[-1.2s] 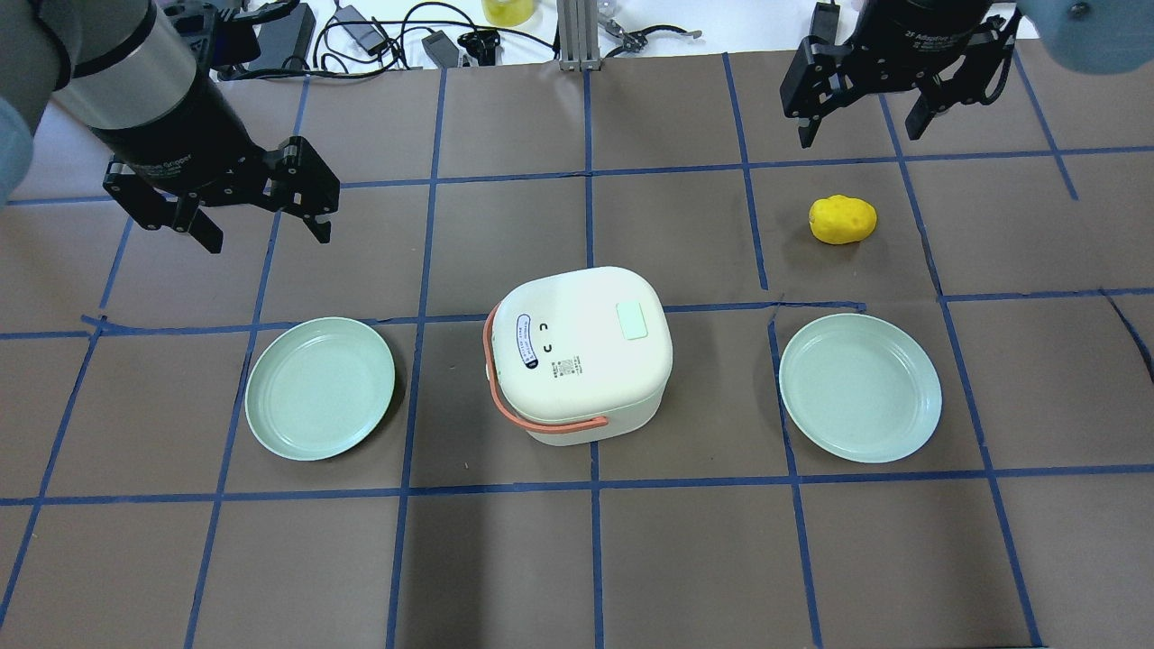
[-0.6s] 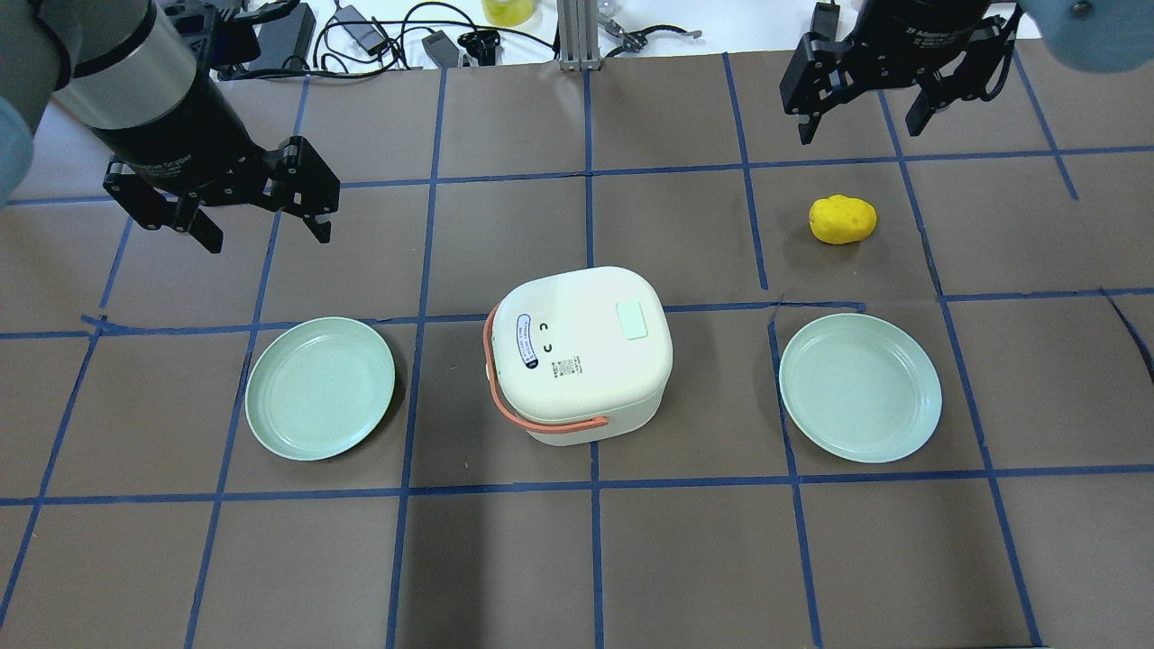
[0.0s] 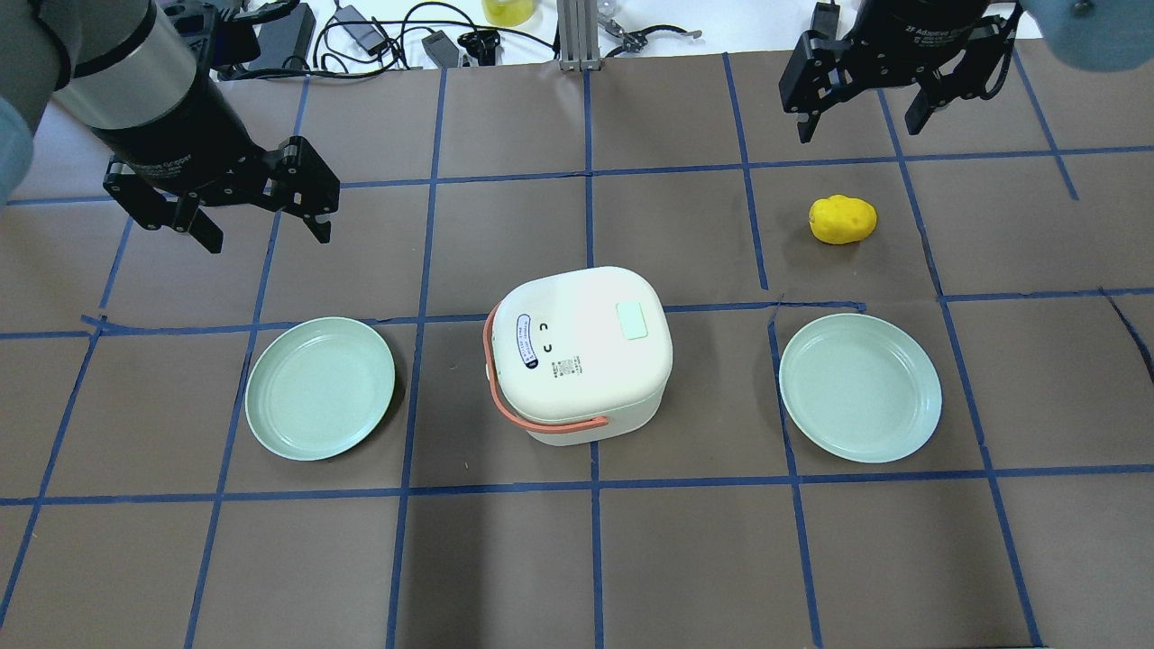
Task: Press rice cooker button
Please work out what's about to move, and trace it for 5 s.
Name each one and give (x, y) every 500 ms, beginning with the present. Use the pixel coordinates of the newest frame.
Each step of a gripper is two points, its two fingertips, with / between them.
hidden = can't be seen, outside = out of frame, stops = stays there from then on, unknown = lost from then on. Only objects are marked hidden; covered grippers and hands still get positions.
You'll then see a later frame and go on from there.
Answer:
robot's right gripper: (808, 133)/(908, 126) (802, 135)/(902, 128) (717, 167)/(812, 160) (621, 191)/(709, 190) (602, 211)/(652, 213) (596, 219)/(625, 221) (604, 225)/(605, 225) (601, 274)/(601, 274) (611, 319)/(612, 319) (636, 323)/(636, 323) (638, 326)/(638, 326)

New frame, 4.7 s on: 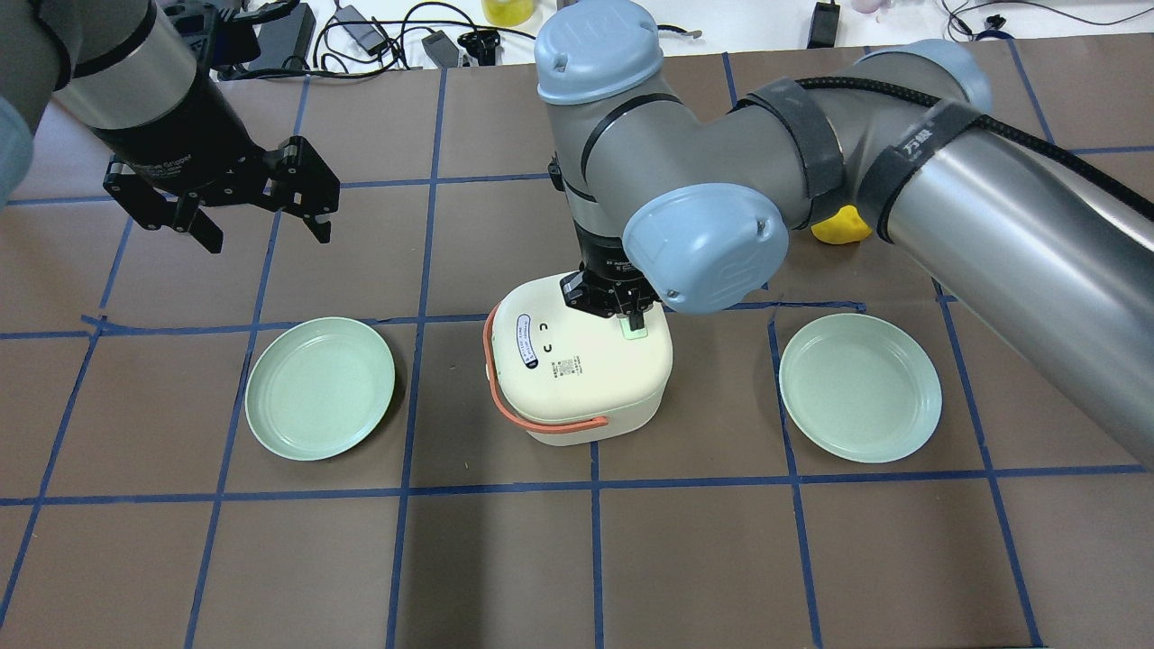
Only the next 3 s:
robot's right gripper: (638, 321)/(638, 321) (638, 329)/(639, 329) (638, 324)/(639, 323) (662, 285)/(710, 273) (759, 173)/(857, 160) (818, 128)/(920, 128) (819, 129)/(921, 130)

